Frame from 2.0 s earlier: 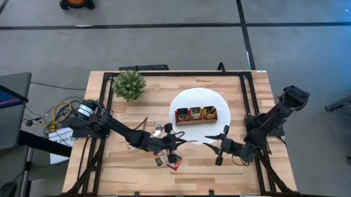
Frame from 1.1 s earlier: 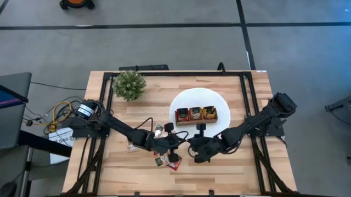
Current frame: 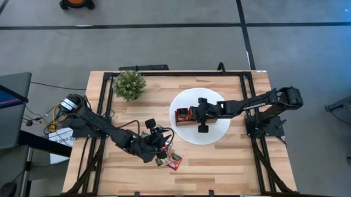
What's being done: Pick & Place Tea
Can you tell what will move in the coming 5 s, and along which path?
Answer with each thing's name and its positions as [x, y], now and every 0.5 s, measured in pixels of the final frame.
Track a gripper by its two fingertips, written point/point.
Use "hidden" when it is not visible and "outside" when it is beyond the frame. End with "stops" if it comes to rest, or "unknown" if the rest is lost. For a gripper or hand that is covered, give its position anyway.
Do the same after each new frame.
beige tea bag: hidden hidden hidden hidden hidden [133, 145] [133, 145] [135, 145] [140, 144] [145, 143] [145, 143]
robot's left gripper: [170, 130]/[171, 134] [170, 130]/[171, 134] [169, 130]/[170, 134] [146, 131]/[148, 135] [126, 130]/[130, 136] [126, 135]/[129, 142] [128, 138]/[130, 144] [131, 141]/[132, 143] [141, 142]/[141, 142] [147, 146]/[147, 146] [144, 151]/[144, 151]
robot's right gripper: [192, 117]/[192, 117] [194, 113]/[194, 109] [192, 117]/[193, 112] [199, 160]/[199, 158] [197, 163]/[197, 161] [196, 163]/[196, 161] [196, 163]/[195, 161] [196, 163]/[196, 162] [193, 160]/[193, 159] [174, 158]/[175, 151] [157, 151]/[158, 143]

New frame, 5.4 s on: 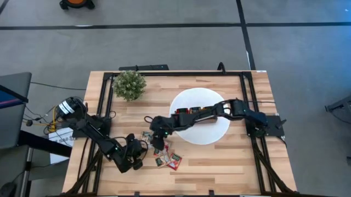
beige tea bag: hidden hidden hidden [156, 137] [170, 128] [185, 120] [193, 116] [193, 117] [195, 115] stops
beige tea bag: [147, 137] [147, 137] [149, 135] [150, 136] [154, 135] [157, 133] stops
beige tea bag: [165, 145] [165, 145] [165, 145] [167, 146] [169, 145] [171, 145] stops
robot's right gripper: [151, 143]/[153, 137] [153, 142]/[155, 136] [154, 143]/[155, 139] [157, 140]/[157, 140] [170, 130]/[170, 130] [194, 113]/[194, 113] [194, 115]/[194, 115] [195, 118]/[195, 118] [195, 117]/[195, 117] [196, 114]/[196, 114] [196, 114]/[197, 105]

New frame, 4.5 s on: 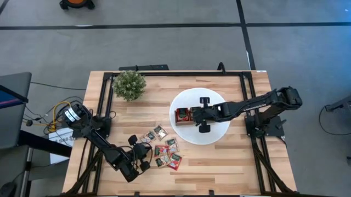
yellow tea bag: [162, 160] [162, 160] [162, 160] [162, 160] [162, 160] [162, 160] [162, 160] [162, 160] [163, 160] [168, 162] [171, 161]
red tea bag: [162, 151] [162, 151] [162, 151] [162, 151] [162, 151] [162, 151] [162, 151] [162, 151] [162, 151] [168, 152] [172, 151]
robot's left gripper: [152, 148]/[152, 148] [152, 148]/[152, 148] [152, 148]/[152, 148] [152, 148]/[152, 148] [152, 148]/[152, 148] [152, 148]/[152, 148] [152, 148]/[152, 148] [155, 150]/[155, 150] [159, 157]/[159, 163] [161, 158]/[162, 164] [165, 156]/[165, 157]
robot's right gripper: [196, 114]/[196, 114] [196, 114]/[197, 105] [196, 119]/[196, 110] [196, 119]/[196, 116] [196, 110]/[196, 110] [196, 109]/[196, 107] [193, 113]/[194, 106] [193, 168]/[193, 162] [187, 172]/[186, 167] [187, 173]/[186, 169] [184, 172]/[184, 167]

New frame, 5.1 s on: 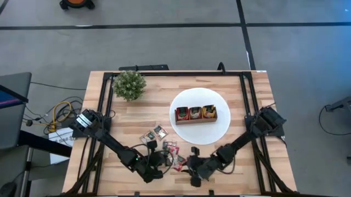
yellow tea bag: [172, 161] [172, 161] [176, 160] [184, 158] [192, 157] [197, 159] [196, 158] hidden hidden hidden [202, 112]
robot's left gripper: [167, 156]/[167, 156] [164, 170]/[164, 170] [167, 163]/[167, 163] [166, 158]/[166, 158] [183, 161]/[184, 166] [193, 155]/[193, 161] [192, 156]/[192, 156] [186, 153]/[186, 153] [186, 154]/[186, 154] [177, 148]/[177, 151] [172, 151]/[173, 156]
robot's right gripper: [181, 170]/[181, 165] [176, 166]/[178, 159] [174, 163]/[175, 159] [178, 160]/[178, 159] [197, 160]/[197, 160] [199, 160]/[199, 159] [198, 159]/[198, 159] [203, 158]/[204, 149] [192, 157]/[192, 153] [202, 136]/[202, 136] [198, 114]/[198, 114]

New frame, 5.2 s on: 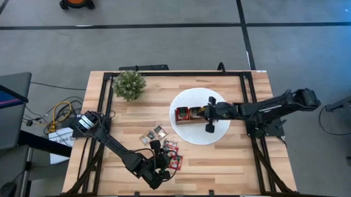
robot's left gripper: [172, 151]/[173, 155] [172, 151]/[173, 156] [172, 151]/[173, 156] [169, 149]/[170, 154] [163, 153]/[163, 156] [166, 150]/[167, 151] [169, 147]/[169, 148] [161, 153]/[161, 154] [165, 149]/[165, 150] [168, 145]/[168, 146] [165, 163]/[165, 164]
robot's right gripper: [197, 115]/[197, 115] [195, 116]/[195, 116] [195, 113]/[196, 108] [195, 149]/[195, 144] [183, 160]/[183, 155] [176, 154]/[178, 148] [177, 152]/[177, 152] [178, 153]/[178, 152] [174, 149]/[176, 144] [177, 153]/[177, 151] [177, 153]/[177, 153]

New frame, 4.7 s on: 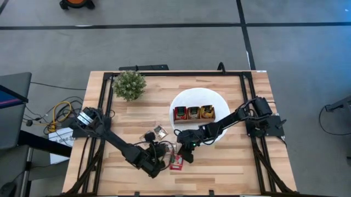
red tea bag: [172, 157] [174, 158] [180, 158] [181, 157] [182, 156] [182, 154] [183, 149] [182, 135] [180, 121] [179, 113] [179, 113]
red tea bag: [176, 163] [176, 163] [176, 162] [177, 161] [178, 160] [178, 158] [176, 155] stops
robot's left gripper: [165, 144]/[166, 145] [168, 163]/[168, 164] [174, 153]/[174, 154] [176, 166]/[176, 167] [178, 160]/[178, 161] [178, 157]/[178, 157] [174, 154]/[174, 155] [170, 150]/[170, 151] stops
robot's right gripper: [178, 154]/[178, 154] [178, 155]/[178, 155] [179, 158]/[180, 154] [179, 153]/[180, 149] [186, 160]/[187, 153] [184, 157]/[184, 156] [183, 149]/[183, 149] [175, 120]/[175, 120] [174, 116]/[174, 116] [174, 118]/[174, 114] [183, 116]/[185, 110]

